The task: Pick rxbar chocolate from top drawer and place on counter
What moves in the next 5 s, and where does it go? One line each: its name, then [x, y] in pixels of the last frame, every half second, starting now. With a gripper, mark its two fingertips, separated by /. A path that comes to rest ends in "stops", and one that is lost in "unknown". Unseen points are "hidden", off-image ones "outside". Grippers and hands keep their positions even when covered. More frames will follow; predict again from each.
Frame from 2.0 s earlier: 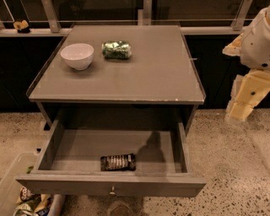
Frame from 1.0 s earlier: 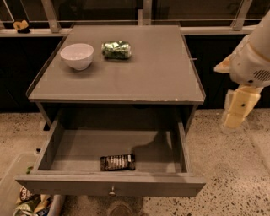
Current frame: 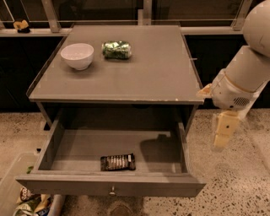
robot gripper: [197, 94]/[217, 150] [177, 111]/[204, 165] [167, 118]/[195, 175] [153, 133]/[181, 191] [142, 147]/[170, 205] [139, 139]/[159, 198] [134, 134]/[143, 196] [133, 128]/[139, 189] [129, 116]/[137, 174] [123, 107]/[133, 162] [118, 114]/[130, 168]

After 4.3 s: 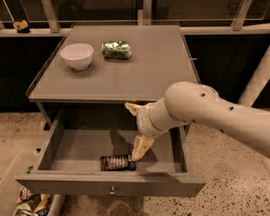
robot gripper: [125, 105]/[134, 160] [120, 112]/[131, 166] [114, 119]/[128, 172] [110, 123]/[126, 175] [112, 123]/[127, 176] [113, 123]/[127, 176] [113, 123]/[128, 176] [114, 121]/[127, 175] [116, 120]/[127, 174] [117, 120]/[128, 173] [119, 118]/[129, 171]

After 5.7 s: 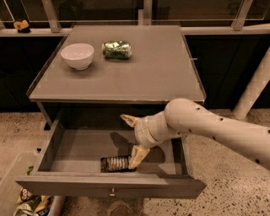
robot gripper: [121, 116]/[131, 168] [121, 118]/[131, 170] [120, 121]/[132, 171] [119, 120]/[130, 171] [115, 113]/[125, 166] [113, 118]/[125, 169] [111, 123]/[123, 173] [109, 127]/[121, 174] [108, 128]/[120, 174] [106, 130]/[118, 175] [104, 132]/[118, 175]

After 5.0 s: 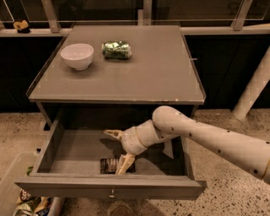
robot gripper: [104, 132]/[118, 175] [105, 132]/[117, 175] [103, 134]/[116, 176] [102, 136]/[115, 178] [103, 137]/[115, 178] [99, 142]/[114, 180] [98, 146]/[113, 180] [98, 153]/[109, 178] [99, 159]/[107, 178] [100, 163]/[106, 178] [100, 163]/[106, 178]

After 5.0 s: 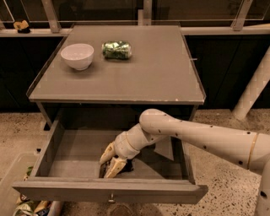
black rxbar chocolate bar: [116, 167] [117, 159] [119, 150] [121, 147] [121, 144] [121, 138] [120, 130] [122, 124] [122, 105] [122, 92] [124, 87]
robot gripper: [100, 163]/[106, 178] [101, 155]/[106, 170] [103, 146]/[108, 162] [105, 143]/[110, 159] [103, 139]/[109, 157] [100, 133]/[107, 152] [95, 125]/[104, 146] [98, 120]/[106, 140] [100, 100]/[108, 120] [101, 86]/[108, 107] [103, 81]/[110, 100]

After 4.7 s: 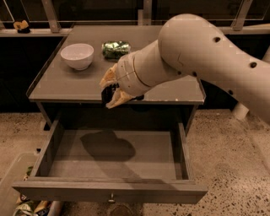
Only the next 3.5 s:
black rxbar chocolate bar: [122, 92] [125, 84] [127, 72] [124, 70] [117, 76] [112, 84] [112, 84] [110, 82]
robot gripper: [100, 86]/[108, 107] [104, 78]/[111, 97] [106, 66]/[114, 84] [105, 65]/[113, 81] [98, 71]/[107, 87] [92, 78]/[101, 94] stops

